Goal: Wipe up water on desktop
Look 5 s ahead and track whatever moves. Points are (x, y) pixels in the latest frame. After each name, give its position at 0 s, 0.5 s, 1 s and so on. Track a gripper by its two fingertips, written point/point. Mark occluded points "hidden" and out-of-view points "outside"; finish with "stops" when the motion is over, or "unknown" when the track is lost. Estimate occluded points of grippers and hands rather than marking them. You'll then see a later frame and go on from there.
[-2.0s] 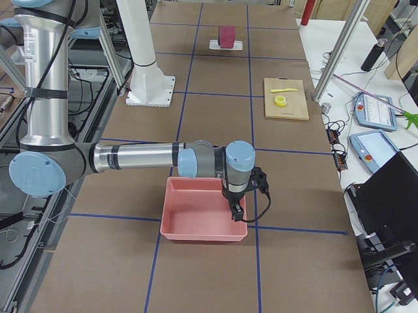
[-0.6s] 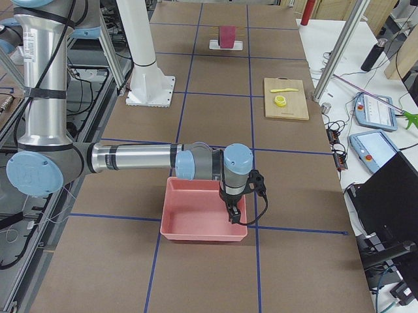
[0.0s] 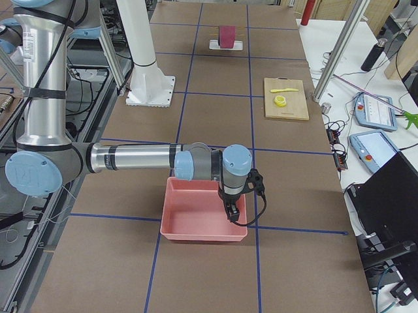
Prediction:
robot's left gripper: outside/(234, 5) outside/(236, 4) (240, 1)/(237, 6) (237, 11)/(236, 15) (236, 16)/(236, 19) (234, 17)/(234, 21) (232, 19)/(233, 23) (232, 23)/(232, 27) (231, 25)/(232, 30) (231, 28)/(231, 31) (231, 30)/(231, 30)

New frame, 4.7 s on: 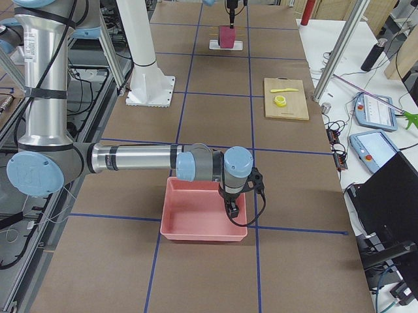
pink cloth: (227, 37) (227, 36) (229, 37) (234, 44) (239, 51) (239, 56) (239, 61) (240, 63) (241, 65) stops
robot's left gripper: (231, 29)/(231, 31) (231, 29)/(231, 30) (232, 27)/(232, 27) (242, 29)/(242, 29) (244, 43)/(244, 43) (243, 50)/(243, 50) (240, 53)/(240, 53) (245, 55)/(245, 55) (246, 55)/(246, 55) (242, 56)/(242, 56) (241, 56)/(241, 56)
robot's right gripper: (223, 191)/(229, 213) (223, 191)/(229, 213) (224, 187)/(231, 209) (226, 162)/(235, 182) (228, 122)/(242, 137) (227, 94)/(242, 104) (225, 78)/(239, 86) (219, 68)/(231, 76) (219, 65)/(231, 73) (223, 64)/(232, 70) (226, 63)/(237, 71)

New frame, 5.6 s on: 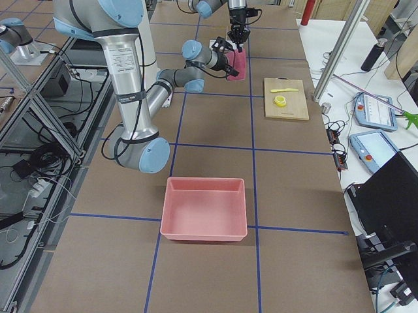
pink cloth: (236, 65) (235, 64) (235, 64) (234, 66) (234, 70) (233, 77) (224, 101) (216, 124) (211, 133) (210, 118) (211, 119)
robot's left gripper: (240, 55)/(240, 55) (239, 54)/(239, 54) (238, 53)/(239, 53) (239, 54)/(239, 54) (237, 53)/(241, 53) (243, 37)/(253, 35) (252, 23)/(261, 22) (255, 23)/(264, 22) (255, 22)/(262, 23) (258, 8)/(262, 10) (257, 1)/(260, 4)
robot's right gripper: (226, 66)/(238, 74) (226, 64)/(237, 73) (225, 64)/(236, 72) (228, 66)/(232, 69) (230, 68)/(231, 69) (228, 79)/(228, 80) (220, 99)/(220, 99) (209, 125)/(209, 126) (207, 141)/(207, 142) (207, 115)/(207, 116) (208, 104)/(208, 104)

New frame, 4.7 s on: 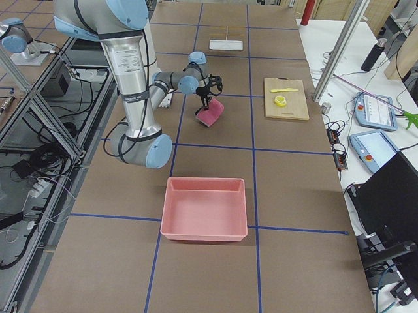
pink cloth: (210, 113) (211, 122) (213, 130) (214, 137) (213, 133) (213, 129) (213, 151) (210, 173) (207, 193) (206, 203) (206, 209)
robot's left gripper: (258, 4)/(261, 7) (256, 0)/(259, 3) outside outside outside outside outside/(255, 0) outside/(255, 0) outside/(255, 0) outside/(254, 0) outside
robot's right gripper: (206, 107)/(206, 108) (210, 108)/(210, 109) (212, 135)/(212, 136) (210, 130)/(210, 131) (210, 108)/(210, 109) (210, 122)/(210, 123) (209, 147)/(209, 148) (207, 171)/(208, 172) (204, 178)/(207, 186) (205, 169)/(211, 188) (206, 177)/(211, 198)

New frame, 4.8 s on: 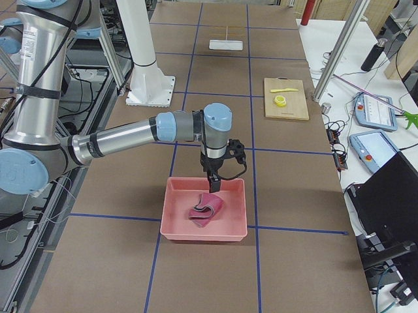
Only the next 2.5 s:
robot's left gripper: outside/(250, 1) outside outside stops
robot's right gripper: (206, 173)/(212, 193) (203, 186)/(206, 207) (201, 191)/(204, 213) (201, 192)/(203, 215) (202, 199)/(205, 222) (206, 199)/(207, 222)

